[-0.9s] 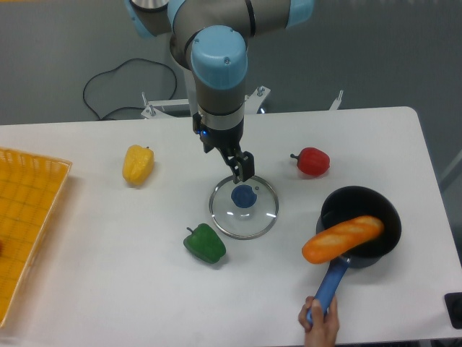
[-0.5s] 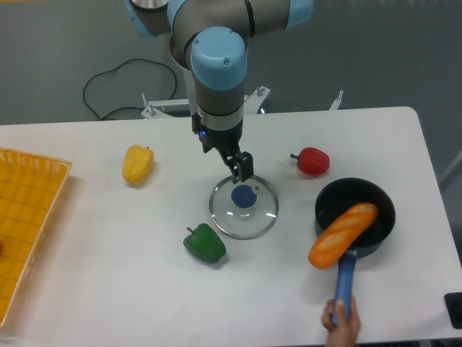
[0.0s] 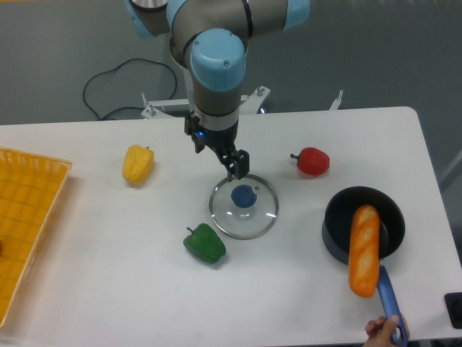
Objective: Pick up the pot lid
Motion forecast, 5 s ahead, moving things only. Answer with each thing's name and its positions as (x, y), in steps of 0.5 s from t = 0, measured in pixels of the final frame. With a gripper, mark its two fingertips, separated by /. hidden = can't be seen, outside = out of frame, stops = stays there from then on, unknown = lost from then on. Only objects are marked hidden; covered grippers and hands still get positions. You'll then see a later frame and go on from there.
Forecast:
gripper: (231, 178)/(201, 152) (227, 180)/(194, 157) (238, 196)/(206, 173) (248, 203)/(225, 173) (248, 206)/(226, 176) (250, 204)/(228, 174) (257, 209)/(234, 181) (272, 213)/(248, 185) (271, 217)/(248, 190) (262, 211)/(240, 185) (258, 208)/(237, 182)

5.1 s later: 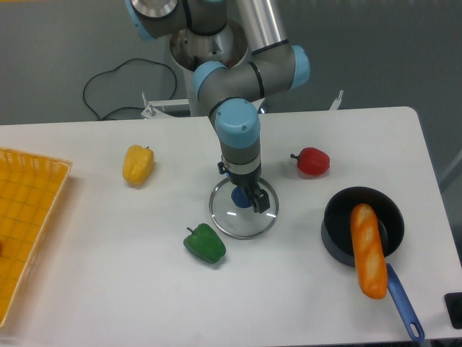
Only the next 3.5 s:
glass pot lid with blue knob: (244, 207) (244, 207) (244, 207) (245, 208) (245, 209) (247, 209) (250, 209) (254, 209)
gripper: (258, 208)/(237, 182) (257, 210)/(236, 183) (255, 210)/(235, 184) (252, 209)/(239, 191) (250, 207)/(241, 195) (252, 209)/(244, 198) (256, 207)/(247, 195) (261, 208)/(251, 196)

